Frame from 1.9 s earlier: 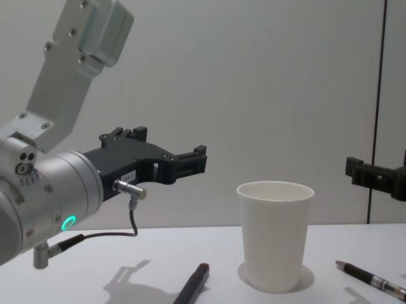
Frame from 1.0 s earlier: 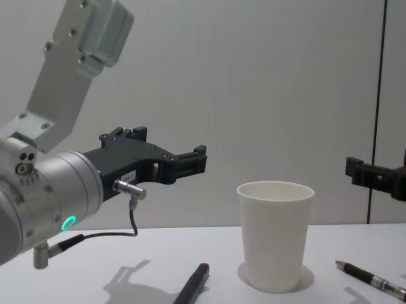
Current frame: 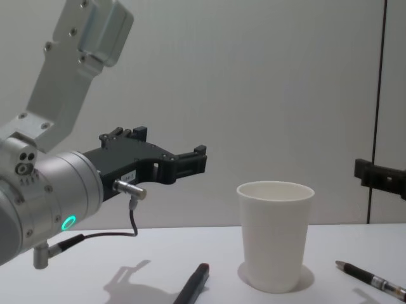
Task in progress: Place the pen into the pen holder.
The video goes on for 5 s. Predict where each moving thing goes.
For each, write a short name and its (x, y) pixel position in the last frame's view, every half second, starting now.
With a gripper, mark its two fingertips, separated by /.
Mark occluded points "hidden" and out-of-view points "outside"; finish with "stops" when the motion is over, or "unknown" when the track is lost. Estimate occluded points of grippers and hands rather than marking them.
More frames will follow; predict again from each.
right gripper: (360, 168)/(405, 160) (381, 183)/(405, 174) (388, 209)/(405, 199) (381, 232)/(405, 221) (378, 240)/(405, 227) (376, 248)/(405, 234) (368, 262)/(405, 247) (359, 275)/(405, 259) (359, 281)/(404, 266) (364, 282)/(400, 269) (370, 283)/(396, 272)

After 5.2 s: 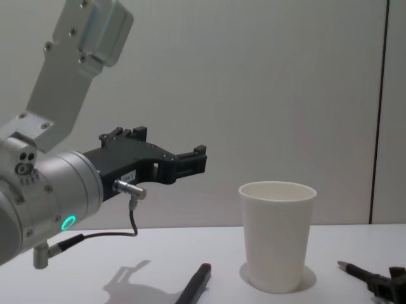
black pen with silver tip: (379, 282) (379, 269) (379, 255) (379, 208) (379, 138) (379, 68) (368, 51) (339, 65) (306, 85) (284, 108) (274, 127)
right gripper: (372, 284)/(394, 274) (371, 269)/(390, 261) (371, 255)/(385, 249) (371, 206)/(384, 202) (370, 134)/(384, 131) (369, 62)/(384, 60) (356, 39)/(371, 37) (326, 52)/(341, 48) (294, 75)/(308, 70) (272, 99)/(286, 93) (262, 118)/(275, 112)

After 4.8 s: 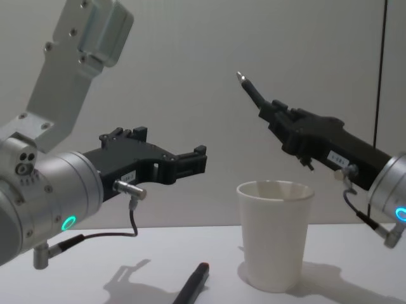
black pen with silver tip: (275, 121) (271, 136) (254, 212) (255, 216) stops
left gripper: (142, 133)/(201, 153) (142, 133)/(201, 153) (142, 133)/(201, 153) (142, 133)/(201, 153) (142, 133)/(201, 153) (143, 133)/(202, 153) (143, 133)/(202, 153) (142, 133)/(201, 153) (142, 133)/(201, 153) (143, 134)/(202, 154) (142, 145)/(203, 165)
right gripper: (263, 111)/(277, 106) (259, 127)/(272, 120) (252, 130)/(273, 125) (248, 132)/(284, 124) (261, 128)/(305, 122) (304, 118)/(352, 118) (333, 120)/(384, 122) (341, 141)/(394, 138) (349, 162)/(404, 154) (351, 167)/(405, 157) (351, 167)/(405, 157)

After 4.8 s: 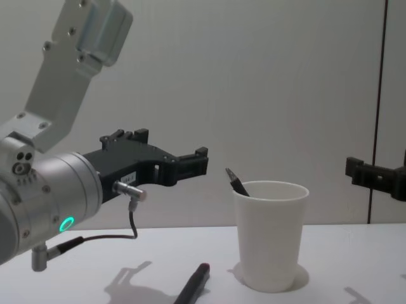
left gripper: (143, 135)/(203, 155) (141, 161)/(204, 180) (139, 188)/(205, 205) (143, 221)/(212, 238) (153, 256)/(224, 274) (156, 278)/(227, 298) (151, 293)/(224, 303) (147, 298)/(221, 303) (143, 301)/(219, 303) (143, 301)/(218, 303) (149, 303)/(213, 303)

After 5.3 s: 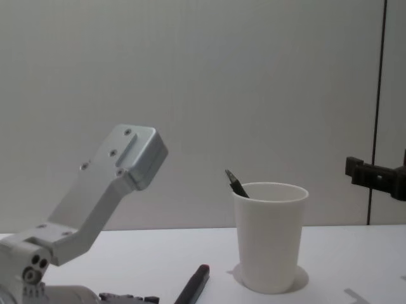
black marker with red end: (190, 291) (199, 294) (205, 295) (186, 275) (170, 223) (154, 171) (159, 128) (195, 110) (219, 107) (230, 102) (234, 101)
left gripper: (153, 303)/(211, 303) (171, 303)/(194, 303) (176, 303)/(193, 303) (162, 283)/(180, 289) (146, 235)/(164, 240) (129, 186)/(148, 190) (134, 145)/(153, 149) (168, 127)/(188, 131) (189, 125)/(209, 130) (199, 121)/(219, 126) (203, 119)/(222, 125)
right gripper: (351, 167)/(405, 157) (351, 167)/(405, 157) (351, 167)/(405, 157) (351, 167)/(405, 157) (351, 167)/(405, 157) (351, 167)/(405, 157) (351, 167)/(405, 157) (351, 167)/(405, 157) (351, 167)/(405, 157) (351, 167)/(405, 157) (344, 157)/(400, 150)

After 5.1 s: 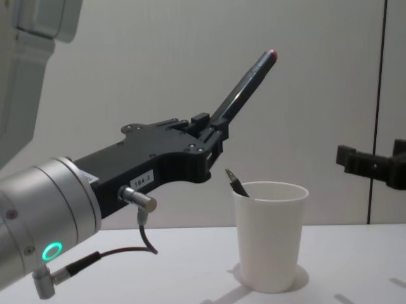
right gripper: (342, 155)/(398, 148) (328, 116)/(379, 127) (314, 77)/(359, 106) (292, 56)/(333, 97) (267, 48)/(307, 96) (244, 50)/(283, 101) (229, 61)/(269, 112) (215, 67)/(256, 118) (215, 73)/(249, 115) (219, 82)/(241, 108) (223, 87)/(238, 103)

